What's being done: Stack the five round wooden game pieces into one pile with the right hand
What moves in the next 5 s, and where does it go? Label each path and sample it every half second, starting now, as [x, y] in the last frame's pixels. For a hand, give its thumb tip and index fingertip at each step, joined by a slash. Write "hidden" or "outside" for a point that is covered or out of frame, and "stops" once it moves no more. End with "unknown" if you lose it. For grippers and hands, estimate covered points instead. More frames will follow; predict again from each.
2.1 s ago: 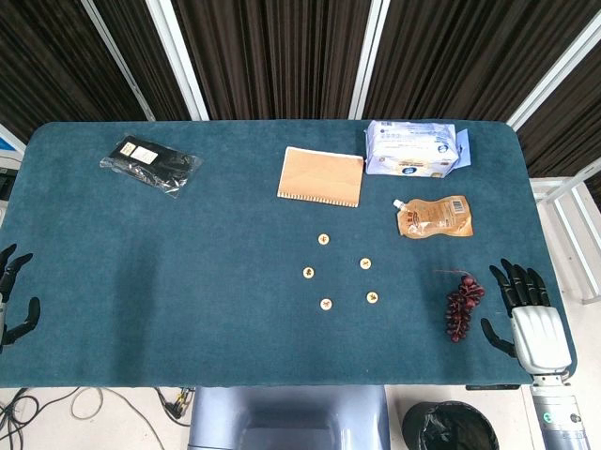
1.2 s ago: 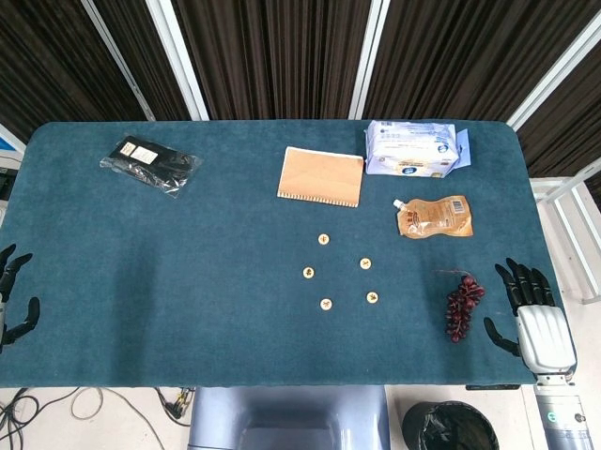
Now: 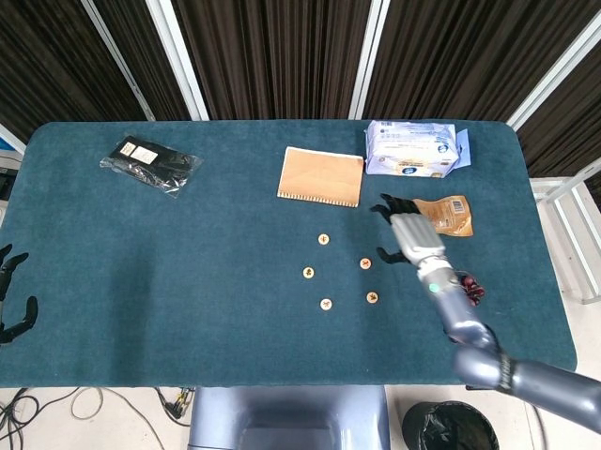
round wooden game piece: [323, 239] [323, 239] [323, 239] [323, 239] [323, 239] [323, 242] [322, 242] [341, 255] [359, 263] [369, 262] [368, 261]
right robot hand: [378, 248]/[371, 209] [339, 243]/[335, 220] [332, 246]/[329, 227] [327, 247]/[325, 231] [325, 247]/[324, 234] [323, 248]/[323, 236] [322, 248]/[322, 236] [341, 261]/[339, 248] [360, 269]/[357, 256] [369, 268]/[367, 255] [368, 268]/[366, 255]

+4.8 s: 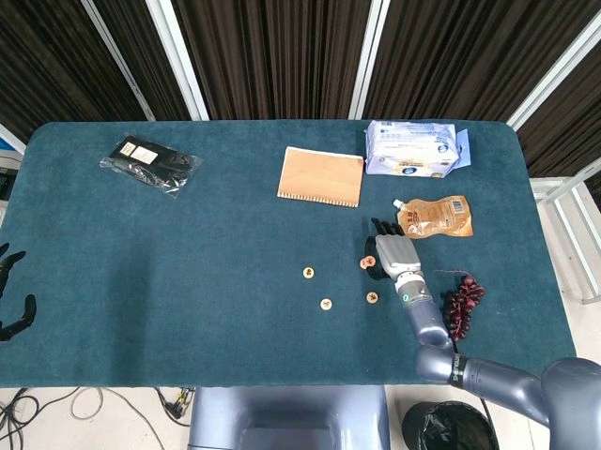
right robot hand: [369, 267]/[367, 255] [366, 268]/[364, 256] [364, 268]/[363, 256] [365, 268]/[364, 256] [365, 269]/[364, 257] [365, 268]/[364, 256] [365, 268]/[364, 256] [365, 269]/[364, 255] [368, 274]/[363, 255] [385, 299]/[379, 278] [383, 307]/[378, 286]

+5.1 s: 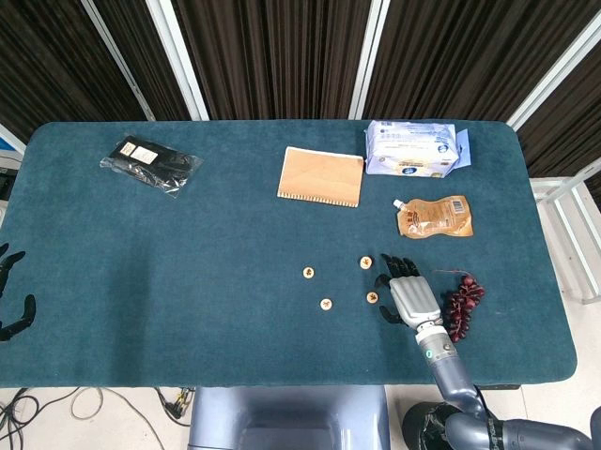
round wooden game piece: [372, 297] [372, 297] [372, 297] [373, 299] [373, 300] [377, 283] [366, 264] stops
right robot hand: [382, 307]/[377, 287] [379, 307]/[374, 288] [376, 307]/[372, 290] [375, 307]/[372, 293] [374, 306]/[371, 293] [378, 290]/[376, 277] [367, 271]/[365, 258] stops

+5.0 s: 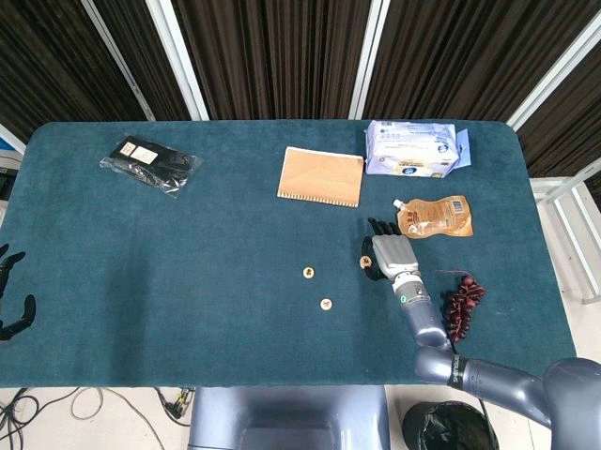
round wooden game piece: [308, 273] [308, 273] [308, 273] [308, 273] [308, 273] [309, 274] [308, 275] [309, 271] [338, 256] [352, 255] [359, 258]
right robot hand: [366, 267]/[364, 255] [366, 267]/[364, 255] [355, 272]/[349, 255] [328, 279]/[321, 260] [313, 279]/[307, 262] [311, 280]/[307, 266] [310, 281]/[306, 268] [311, 278]/[308, 264] [340, 262]/[337, 249] [354, 261]/[351, 248] [360, 265]/[358, 251]

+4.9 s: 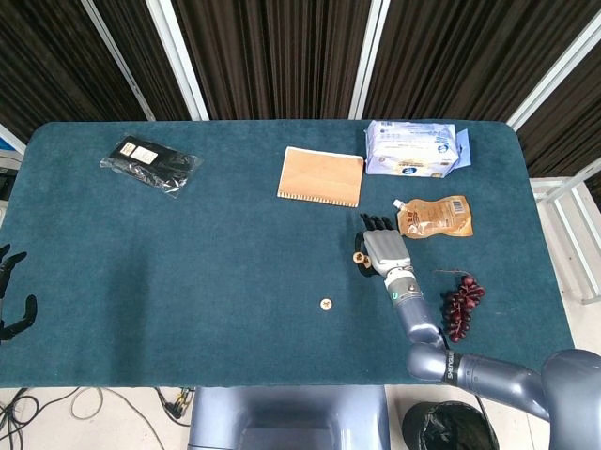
right robot hand: [360, 264]/[357, 251] [363, 265]/[361, 252] [367, 265]/[364, 252] [367, 266]/[364, 253] [367, 266]/[364, 253] [365, 265]/[360, 248] [360, 283]/[350, 258] [344, 303]/[333, 278] [335, 310]/[324, 285] [334, 313]/[324, 292] [330, 314]/[322, 296]

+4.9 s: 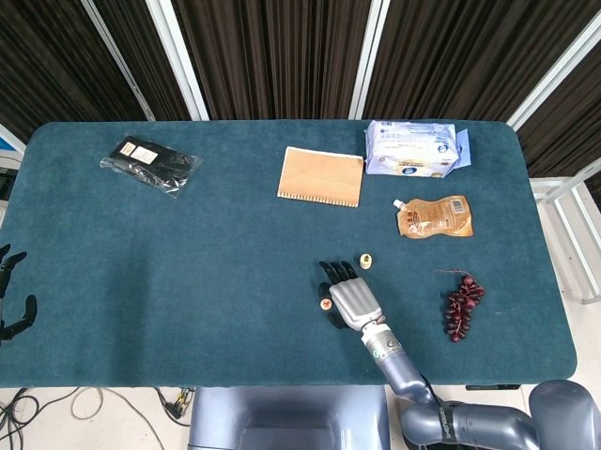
round wooden game piece: [326, 304] [326, 305] [326, 305] [331, 292] [351, 265] [366, 254] stops
right robot hand: [331, 314]/[322, 295] [329, 312]/[324, 298] [329, 312]/[324, 299] [334, 298]/[330, 284] [354, 272]/[350, 258] [369, 262]/[366, 247] [370, 264]/[367, 250] [368, 265]/[365, 251] [368, 265]/[365, 251] [373, 260]/[366, 235] [407, 281]/[402, 235]

